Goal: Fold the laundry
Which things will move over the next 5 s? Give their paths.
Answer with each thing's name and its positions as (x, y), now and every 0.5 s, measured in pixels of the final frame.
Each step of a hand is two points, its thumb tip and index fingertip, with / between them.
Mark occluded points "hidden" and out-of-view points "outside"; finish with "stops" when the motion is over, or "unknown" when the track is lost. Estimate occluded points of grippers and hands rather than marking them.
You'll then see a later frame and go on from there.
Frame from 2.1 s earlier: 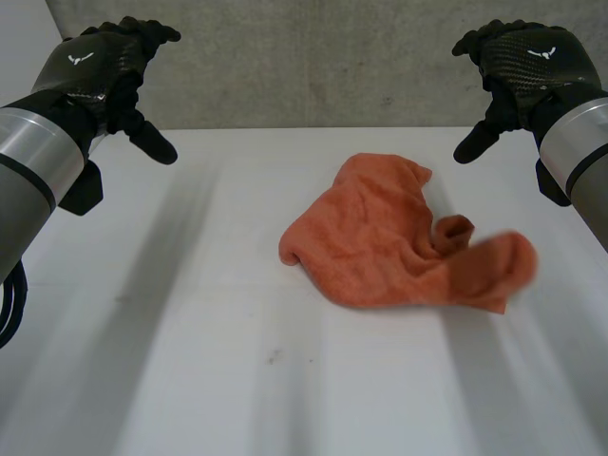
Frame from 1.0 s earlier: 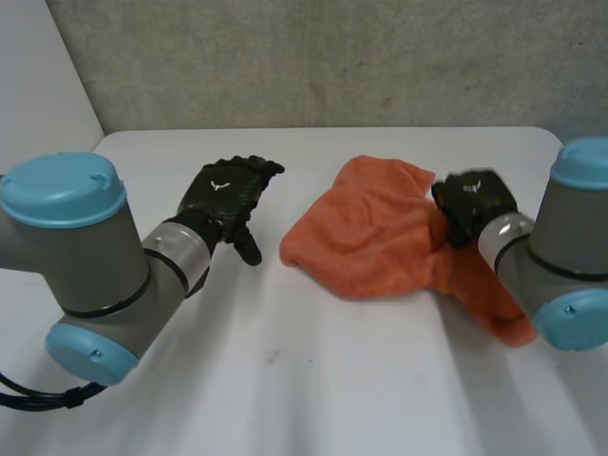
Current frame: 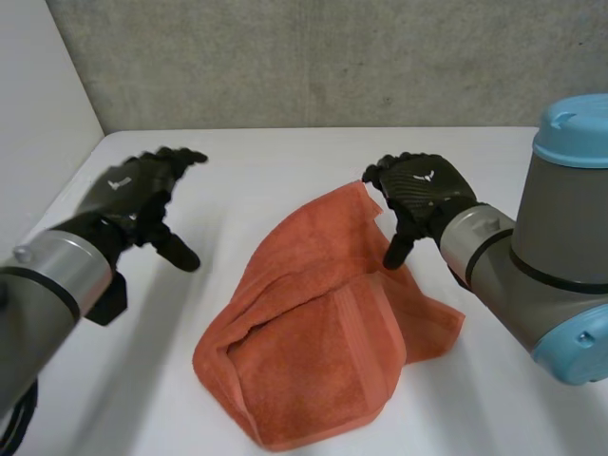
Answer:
orange towel: (321, 325) (322, 325) (322, 324) (321, 323) (323, 322) (332, 318) (350, 308) (354, 294) (349, 268) (345, 242) (340, 227)
left robot hand: (193, 264)/(205, 158) (209, 331)/(216, 244) (215, 305)/(222, 253) (211, 246)/(219, 201) (216, 322)/(219, 234) (231, 362)/(235, 269) (273, 395)/(284, 313) (270, 416)/(283, 333) (263, 352)/(275, 286) (255, 288)/(268, 240) (249, 252)/(262, 211)
right robot hand: (390, 263)/(366, 179) (363, 276)/(329, 207) (349, 238)/(319, 187) (348, 212)/(326, 170) (342, 257)/(320, 214) (358, 214)/(347, 191) (406, 211)/(396, 186) (437, 210)/(428, 188) (447, 202)/(436, 179) (457, 193)/(445, 169) (466, 192)/(453, 167)

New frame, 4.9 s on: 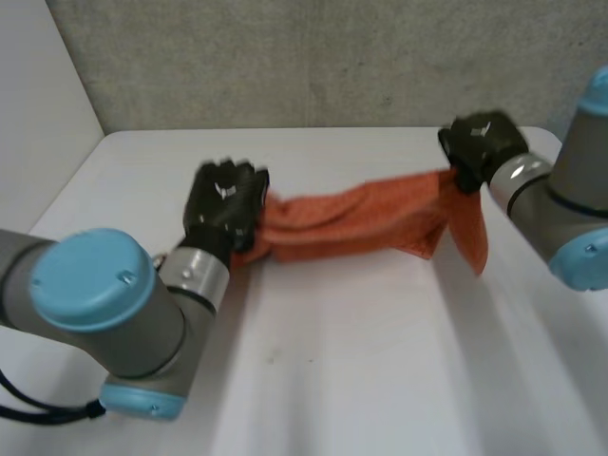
orange towel: (342, 221) (332, 251) (329, 263) (331, 261) (334, 248) (333, 255) (336, 282) (333, 281) (333, 280) (336, 283) (318, 120)
left robot hand: (249, 237)/(262, 202) (248, 311)/(259, 246) (273, 346)/(281, 282) (275, 321)/(280, 285) (194, 247)/(203, 223) (163, 223)/(173, 198) (197, 254)/(205, 231) (193, 245)/(201, 221) (193, 245)/(201, 221) (184, 263)/(193, 238) outside
right robot hand: (465, 186)/(451, 162) (471, 217)/(460, 191) (472, 236)/(461, 207) (476, 232)/(465, 205) (511, 226)/(489, 198) (516, 223)/(492, 189) (484, 260)/(464, 210) (465, 301)/(455, 250) (467, 303)/(459, 264) (522, 275)/(504, 249) outside

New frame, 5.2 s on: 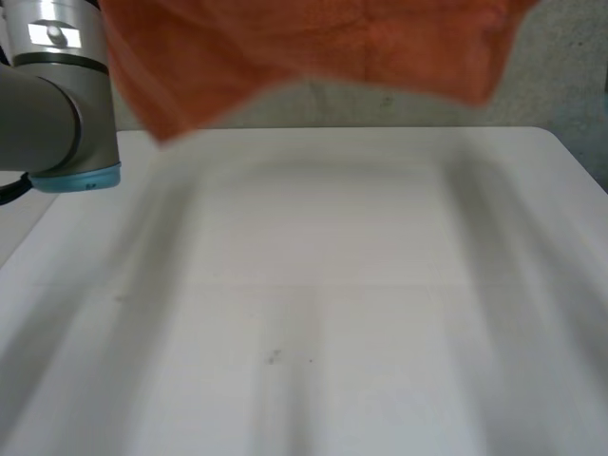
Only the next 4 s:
orange towel: (309, 38) (317, 174) (324, 211) (331, 230) (338, 262) (338, 261) (337, 250) stops
left robot hand: outside (183, 256)/(195, 224) (173, 269)/(183, 236) (136, 291)/(152, 253) (115, 294)/(138, 251) (137, 248)/(157, 190) (162, 195)/(179, 119) (189, 265)/(200, 175) (186, 269)/(196, 180)
right robot hand: outside (485, 252)/(466, 214) (524, 235)/(512, 208) (549, 272)/(530, 245) (582, 293)/(553, 265) (553, 250)/(532, 202) (506, 201)/(496, 125) (528, 282)/(507, 224) (537, 284)/(523, 256)

